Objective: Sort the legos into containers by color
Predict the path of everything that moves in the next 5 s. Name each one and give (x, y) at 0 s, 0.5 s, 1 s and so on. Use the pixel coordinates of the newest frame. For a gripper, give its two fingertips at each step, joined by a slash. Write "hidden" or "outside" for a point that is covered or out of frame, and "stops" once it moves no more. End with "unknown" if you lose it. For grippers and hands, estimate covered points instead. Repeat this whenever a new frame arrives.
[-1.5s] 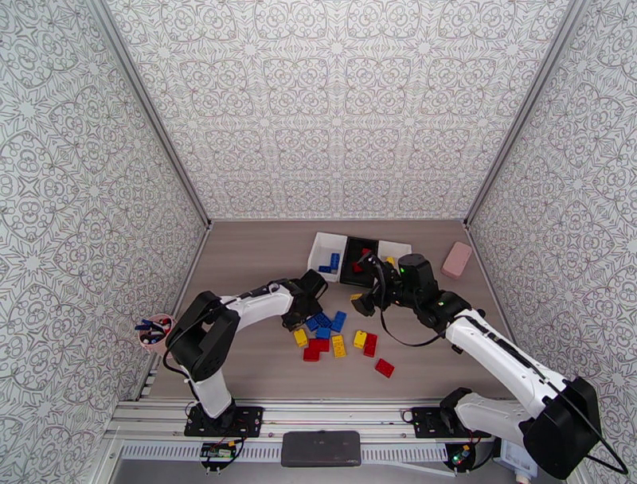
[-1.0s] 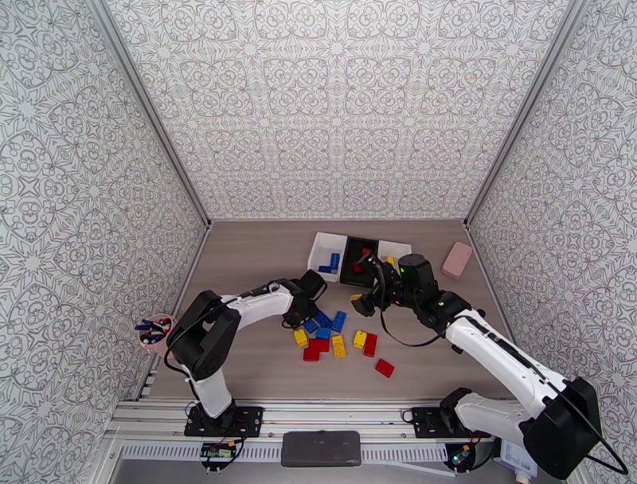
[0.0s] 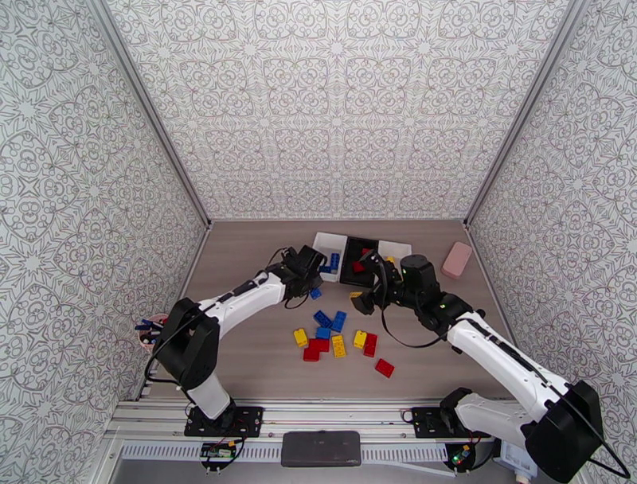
blue lego brick: (314, 292) (317, 275) (320, 259) stops
left gripper: (308, 293)/(318, 286) (312, 274)/(326, 266) (317, 255)/(333, 247) (321, 280)/(325, 262) (326, 305)/(317, 277) (329, 338)/(311, 298) (325, 356)/(307, 310) (325, 358)/(305, 311) (327, 357)/(310, 309) (342, 338)/(322, 299) (356, 323)/(334, 291)
right gripper: (351, 295)/(381, 274) (352, 289)/(384, 271) (353, 283)/(386, 269) (359, 295)/(387, 276) (364, 306)/(388, 284) (365, 328)/(381, 301) (356, 351)/(362, 325) (355, 346)/(363, 331) (354, 341)/(364, 330) (370, 305)/(384, 299) (385, 273)/(401, 271)

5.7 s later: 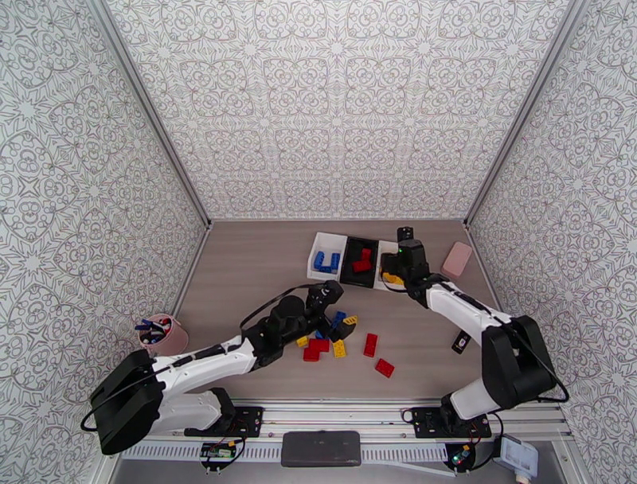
long red lego brick: (370, 345) (370, 345) (370, 345) (370, 345) (370, 344) (370, 344) hidden hidden hidden (357, 262) (357, 262)
left gripper: (356, 320)/(333, 288) (343, 328)/(320, 292) (339, 344)/(326, 305) (336, 351)/(322, 309) (335, 353)/(322, 311) (335, 353)/(322, 311) (332, 345)/(317, 305) (331, 330)/(308, 297) (331, 328)/(308, 296) (331, 333)/(309, 299) (331, 343)/(311, 305)
right gripper: (383, 262)/(411, 261) (385, 274)/(415, 273) (379, 312)/(406, 312) (363, 338)/(386, 340) (362, 343)/(379, 345) (363, 342)/(377, 344) (361, 311)/(375, 313) (356, 269)/(370, 271) (354, 260)/(370, 261) (352, 252)/(379, 253) (360, 272)/(389, 262)

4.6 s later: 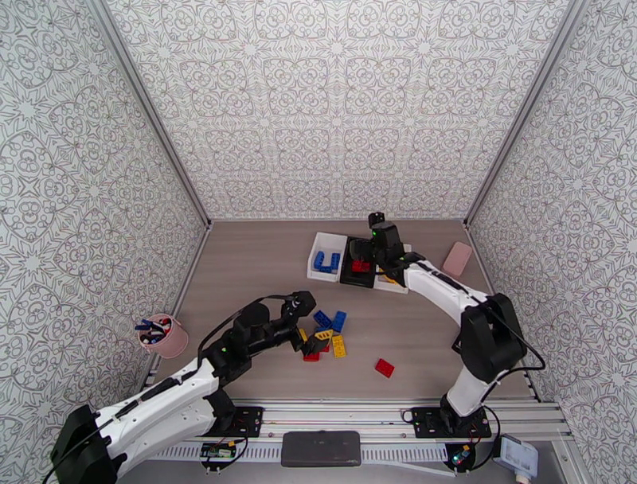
red lego brick: (384, 368) (384, 368) (384, 368) (384, 368) (384, 368) hidden (386, 365) hidden (365, 304) (367, 266) hidden
left gripper: (331, 335)/(310, 300) (330, 345)/(312, 306) (329, 350)/(312, 308) (328, 352)/(312, 310) (328, 352)/(312, 311) (328, 354)/(313, 312) (328, 355)/(313, 312) (329, 353)/(313, 311) (331, 345)/(314, 305) (333, 338)/(314, 301) (333, 337)/(314, 300)
right gripper: (351, 251)/(381, 251) (362, 278)/(391, 265) (374, 334)/(391, 304) (377, 363)/(386, 336) (381, 375)/(386, 350) (382, 375)/(387, 354) (383, 369)/(388, 357) (377, 355)/(384, 343) (358, 309)/(371, 299) (359, 271)/(374, 264) (356, 254)/(372, 251)

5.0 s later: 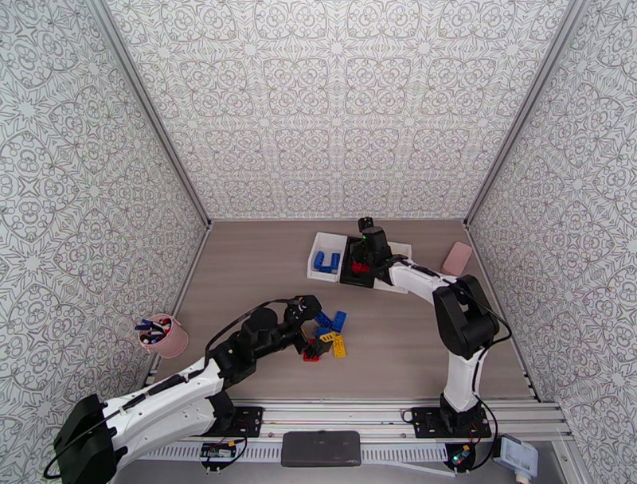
yellow lego brick: (301, 338) (301, 338) (301, 338) (301, 338) (301, 338) hidden hidden hidden hidden hidden (386, 262)
left gripper: (333, 337)/(314, 300) (327, 321)/(302, 300) (321, 311)/(292, 303) (317, 322)/(289, 318) (312, 331)/(291, 332) (313, 326)/(297, 328) (319, 311)/(304, 313) (324, 296)/(311, 298) (365, 258)/(350, 260) (390, 247)/(376, 249) (395, 254)/(374, 244)
right gripper: (356, 254)/(372, 251) (350, 252)/(376, 248) (345, 256)/(378, 249) (342, 288)/(370, 264) (348, 301)/(374, 276) (352, 305)/(378, 279) (356, 302)/(383, 276) (359, 299)/(387, 273) (376, 288)/(407, 267) (390, 280)/(425, 265) (392, 280)/(428, 266)

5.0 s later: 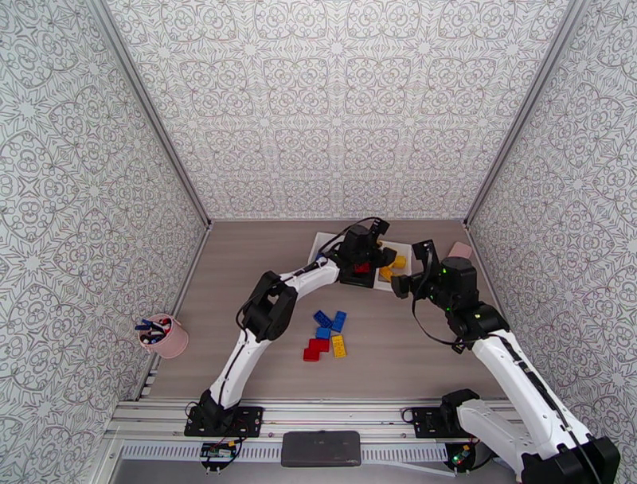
blue lego brick: (338, 321) (338, 321) (338, 321) (338, 321) (338, 321) (338, 318) (338, 312) (338, 308) hidden hidden (326, 256)
left gripper: (395, 254)/(374, 244) (378, 260)/(353, 242) (351, 302)/(326, 273) (328, 333)/(309, 296) (320, 345)/(300, 309) (320, 345)/(300, 309) (320, 341)/(300, 306) (321, 335)/(299, 302) (321, 328)/(298, 297) stops
right gripper: (392, 280)/(428, 266) (392, 278)/(428, 266) (375, 283)/(408, 279) (342, 307)/(370, 309) (330, 316)/(351, 320) (331, 316)/(346, 320) (331, 309)/(346, 313) (331, 291)/(345, 295) (331, 258)/(345, 261) (324, 247)/(339, 249) (320, 247)/(339, 249)

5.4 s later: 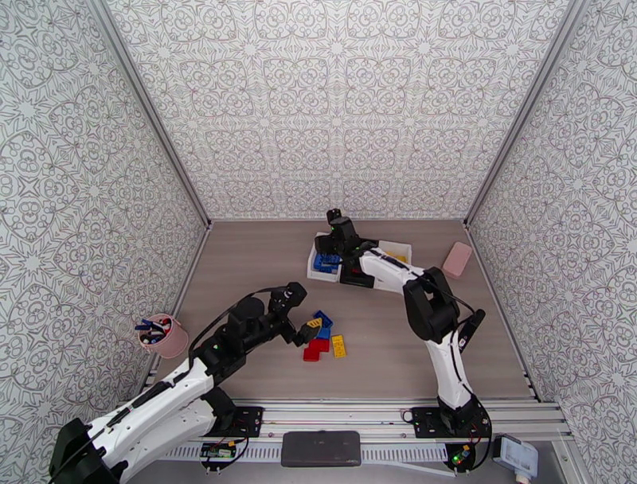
dark blue lego brick: (322, 320) (322, 320) (322, 320) (322, 320) (322, 320) (321, 320) hidden hidden hidden hidden (328, 261)
left gripper: (321, 322)/(298, 292) (324, 310)/(303, 280) (332, 304)/(311, 279) (338, 312)/(316, 294) (335, 321)/(316, 307) (330, 322)/(317, 313) (330, 310)/(320, 304) (333, 291)/(323, 285) (336, 276)/(324, 270) (339, 262)/(322, 258) (342, 249)/(320, 246)
right gripper: (317, 246)/(343, 247) (336, 267)/(367, 258) (352, 297)/(379, 277) (357, 318)/(380, 292) (357, 322)/(379, 295) (357, 322)/(379, 295) (357, 315)/(381, 290) (356, 304)/(383, 282) (355, 295)/(385, 276) (353, 287)/(385, 271) (352, 280)/(386, 266)

